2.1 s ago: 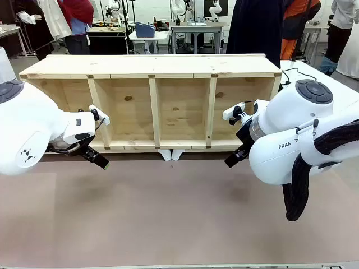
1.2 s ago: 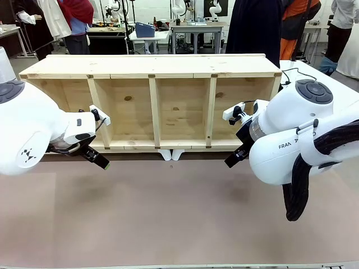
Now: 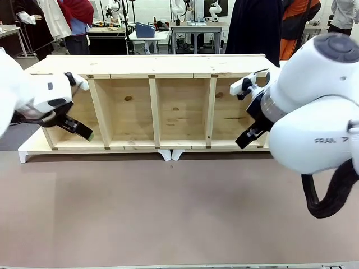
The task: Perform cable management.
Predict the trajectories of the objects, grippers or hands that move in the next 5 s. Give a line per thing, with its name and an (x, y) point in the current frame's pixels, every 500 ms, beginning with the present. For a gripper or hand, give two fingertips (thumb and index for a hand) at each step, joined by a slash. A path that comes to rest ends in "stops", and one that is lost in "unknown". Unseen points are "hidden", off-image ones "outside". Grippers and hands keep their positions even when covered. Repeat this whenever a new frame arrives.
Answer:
black power cable with plug: hidden hidden (298, 78) (298, 78) (298, 78) (298, 78) (299, 78) (303, 78) (292, 77) (254, 72) hidden
hand on the left: outside outside (300, 100)/(307, 105) (300, 100)/(307, 105) (300, 100)/(308, 105) (301, 100)/(308, 105) (301, 99)/(308, 104) (299, 89)/(304, 94) (251, 67)/(252, 72) (140, 46)/(140, 52) outside
hand on the right: outside outside outside outside outside outside outside (291, 74)/(295, 70) (299, 73)/(302, 73) (313, 77)/(318, 80) outside
robot's left gripper: (93, 139)/(71, 128) (70, 114)/(45, 102) (38, 109)/(10, 97) (15, 107)/outside stops
robot's right gripper: (263, 130)/(241, 145) (292, 109)/(266, 123) (322, 100)/(291, 113) (335, 103)/(302, 116) stops

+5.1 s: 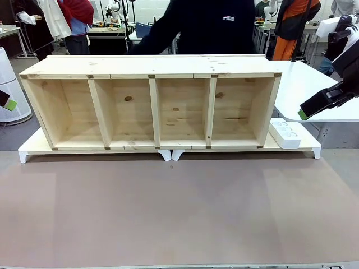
black power cable with plug: hidden hidden hidden hidden hidden (126, 154) (121, 167) (117, 180) (121, 186) (121, 186) (123, 190)

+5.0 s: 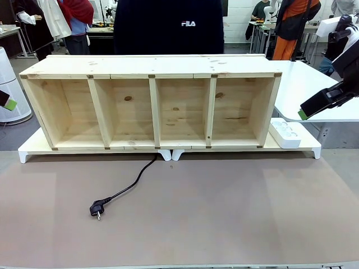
robot's right gripper: (335, 103)/(302, 115) (335, 103)/(302, 115) (331, 103)/(298, 117) (287, 107)/(255, 123) (237, 121)/(207, 136) (199, 135)/(167, 140) (183, 155)/(152, 157) (166, 169)/(136, 169) (161, 173)/(132, 174) stops

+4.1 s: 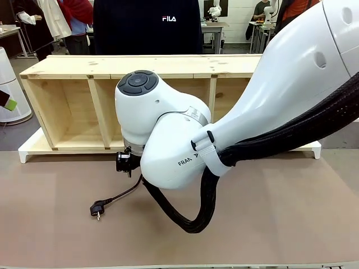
robot's right gripper: (161, 173)/(131, 174) (159, 173)/(130, 174) (160, 173)/(130, 174) (156, 173)/(126, 174) (132, 188)/(104, 183) (123, 195)/(97, 187) (120, 201)/(94, 192) (122, 200)/(100, 193) (117, 200)/(104, 195) (113, 203)/(102, 199) (108, 202)/(106, 202)

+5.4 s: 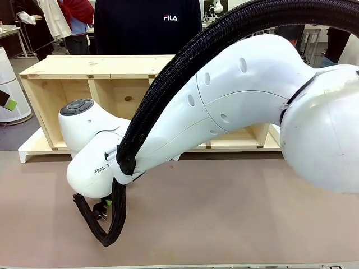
black power cable with plug: (123, 188) (123, 188) (123, 188) (123, 188) (123, 188) (123, 188) (124, 187) (127, 185) (134, 185) (144, 186) (162, 184)
robot's right gripper: (109, 203)/(105, 202) (109, 203)/(105, 201) (109, 203)/(105, 201) (109, 203)/(105, 201) (109, 202)/(105, 201) (109, 202)/(105, 201) (109, 202)/(106, 201) (119, 198)/(115, 196) (132, 196)/(128, 195) (152, 199)/(148, 197) (178, 198)/(174, 195)

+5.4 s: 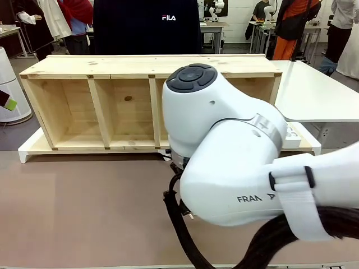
black power cable with plug: (177, 182) (193, 177) (196, 174) (197, 173) (200, 172) (229, 170) (241, 159) (249, 145) (253, 132) (246, 121) (241, 116)
robot's right gripper: (199, 197)/(195, 194) (222, 191)/(218, 187) (222, 189)/(218, 186) (222, 189)/(219, 186) (227, 190)/(223, 187) (278, 187)/(273, 184) (331, 164)/(324, 162) (351, 133)/(345, 131) (341, 125)/(336, 123) (328, 101)/(323, 100) (320, 87)/(315, 86)

